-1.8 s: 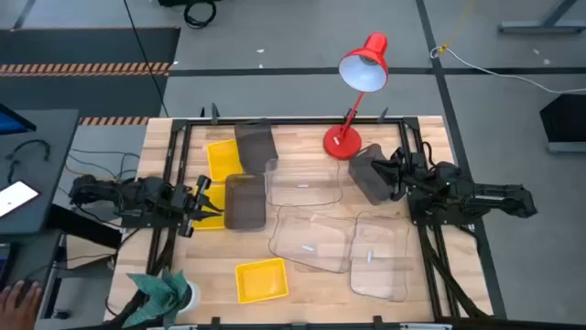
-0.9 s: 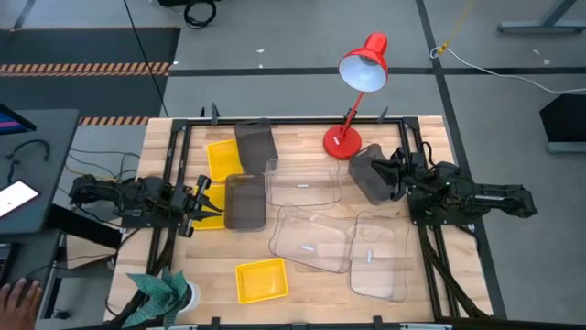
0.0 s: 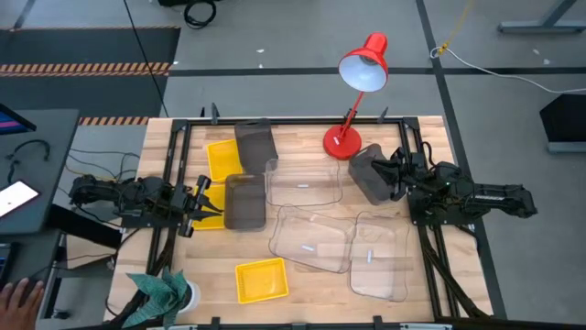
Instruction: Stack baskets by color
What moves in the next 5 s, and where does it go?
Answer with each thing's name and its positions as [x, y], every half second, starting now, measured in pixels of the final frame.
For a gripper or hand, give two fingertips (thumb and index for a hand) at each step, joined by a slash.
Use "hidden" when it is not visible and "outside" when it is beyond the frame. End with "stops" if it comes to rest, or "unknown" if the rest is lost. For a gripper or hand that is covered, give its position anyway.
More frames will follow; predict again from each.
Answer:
person's hand: [1, 308]/[10, 284] [0, 328]/[6, 315] outside outside outside outside outside outside outside outside outside
robot's right gripper: [371, 163]/[372, 160] [371, 163]/[372, 160] [371, 163]/[372, 160] [371, 163]/[372, 160] [371, 163]/[372, 160] [371, 163]/[372, 160] [379, 157]/[378, 155] [373, 157]/[373, 154] [358, 172]/[358, 169] [349, 184]/[349, 181] [354, 197]/[354, 194]

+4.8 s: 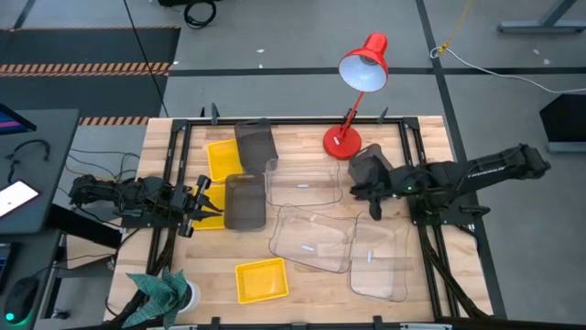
clear plastic basket: [379, 257] [379, 257] [379, 257] [379, 258] [379, 259] [379, 259] [381, 258] [389, 251] [396, 245] [368, 232] [340, 221]
robot's right gripper: [349, 192]/[350, 189] [358, 201]/[358, 198] [372, 211]/[371, 201] [380, 215]/[379, 205] [382, 216]/[380, 207] [380, 222]/[379, 213] [381, 222]/[381, 216] [382, 217]/[382, 217] [382, 206]/[382, 205] [369, 189]/[369, 189] [335, 177]/[335, 177]

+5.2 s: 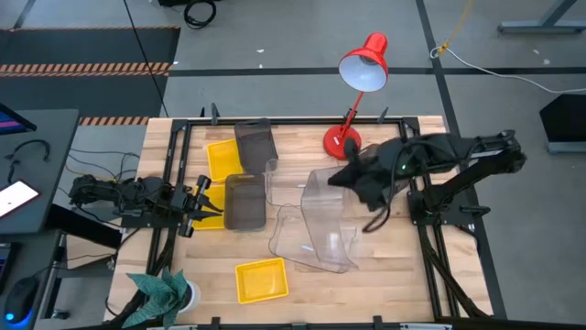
clear plastic basket: [331, 219] [324, 219] [324, 225] [328, 232] [329, 237] [336, 238] [344, 239] [352, 239] [356, 242] [354, 246] [352, 247]
clear plastic basket: [312, 239] [312, 239] [312, 239] [313, 239] [320, 241] [330, 241] [339, 240] [348, 239] [350, 242] [351, 246] [351, 247]
robot's right gripper: [327, 185]/[327, 185] [315, 203]/[315, 202] [309, 210]/[309, 210] [306, 216]/[306, 216] [307, 217]/[307, 217] [310, 219]/[310, 219] [310, 225]/[310, 225] [315, 222]/[315, 222] [318, 229]/[318, 229] [316, 229]/[315, 229] [316, 240]/[307, 236]

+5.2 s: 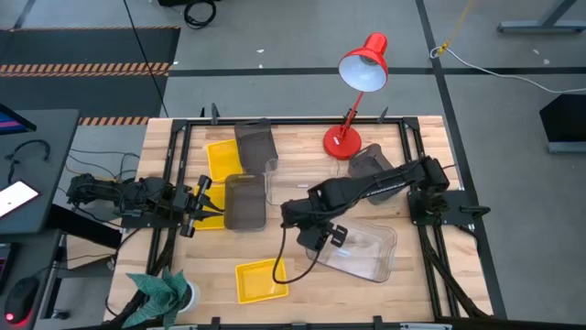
clear plastic basket: [303, 182] [303, 182] [303, 182] [303, 182] [303, 182] [303, 182] [303, 182] [303, 182] [296, 173] [295, 166] [299, 180]
robot's right gripper: [313, 238]/[303, 233] [326, 215]/[319, 211] [338, 197]/[333, 194] [342, 187]/[336, 185] [343, 183]/[337, 182] [344, 181]/[338, 180] [341, 187]/[336, 187] [339, 189]/[338, 189] [333, 184]/[332, 184] [332, 179]/[332, 179] [335, 197]/[335, 197]

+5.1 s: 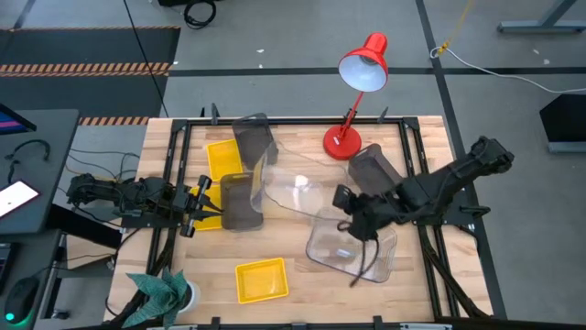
clear plastic basket: [352, 247] [352, 247] [352, 247] [352, 247] [354, 247] [360, 248] [365, 244] stops
clear plastic basket: [351, 247] [351, 247] [351, 247] [351, 247] [353, 248] [359, 249] [364, 245] stops
clear plastic basket: [300, 184] [318, 201] [339, 222] [359, 240] [362, 241] stops
robot's right gripper: [337, 204]/[337, 204] [357, 226]/[357, 226] [380, 248]/[380, 248] [401, 263]/[400, 263] [406, 260]/[406, 260] [409, 256]/[409, 256] [412, 250]/[407, 248] [412, 248]/[404, 245] [396, 235]/[389, 228] [341, 201]/[340, 190] [324, 192]/[324, 181]

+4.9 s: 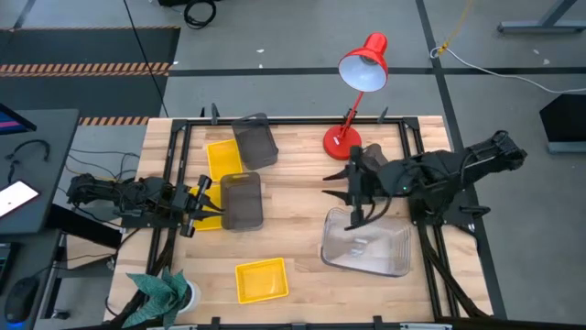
dark grey basket: [242, 201] [242, 201] [242, 201] [242, 201] [242, 201] [242, 201] [242, 201] [242, 201] [250, 203] [251, 180] [250, 152]
robot's left gripper: [223, 212]/[222, 214] [216, 204]/[215, 206] [222, 195]/[222, 196] [224, 198]/[224, 199] [237, 209]/[236, 215] [241, 217]/[240, 228] [243, 220]/[243, 232] [240, 225]/[240, 233] [244, 232]/[244, 232] [256, 200]/[256, 200] [256, 160]/[256, 160]
robot's right gripper: [322, 191]/[322, 181] [334, 197]/[335, 187] [333, 193]/[335, 184] [329, 185]/[332, 176] [329, 183]/[332, 174] [327, 184]/[330, 175] stops

